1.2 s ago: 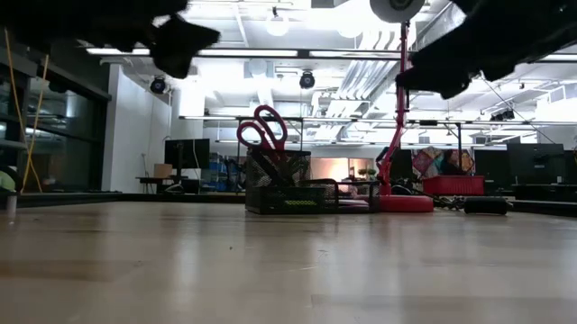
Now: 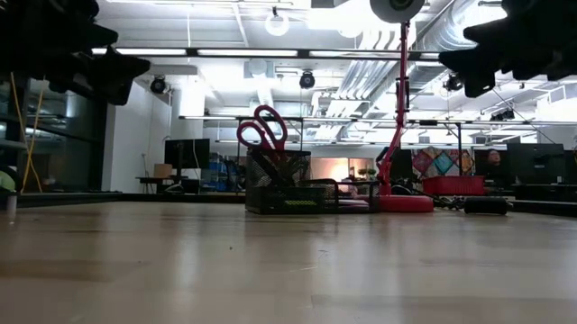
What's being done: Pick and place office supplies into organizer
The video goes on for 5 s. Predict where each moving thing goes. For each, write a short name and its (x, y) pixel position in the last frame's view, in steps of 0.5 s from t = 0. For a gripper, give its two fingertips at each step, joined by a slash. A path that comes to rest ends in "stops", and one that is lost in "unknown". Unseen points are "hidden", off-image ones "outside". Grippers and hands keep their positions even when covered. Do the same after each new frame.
robot's left gripper: (147, 49)/(116, 22) (137, 49)/(108, 23) (130, 55)/(103, 31) (130, 76)/(107, 58) stops
robot's right gripper: (461, 34)/(436, 57) (472, 48)/(447, 68) (492, 42)/(463, 62) (493, 59)/(464, 73) (478, 78)/(459, 97) stops

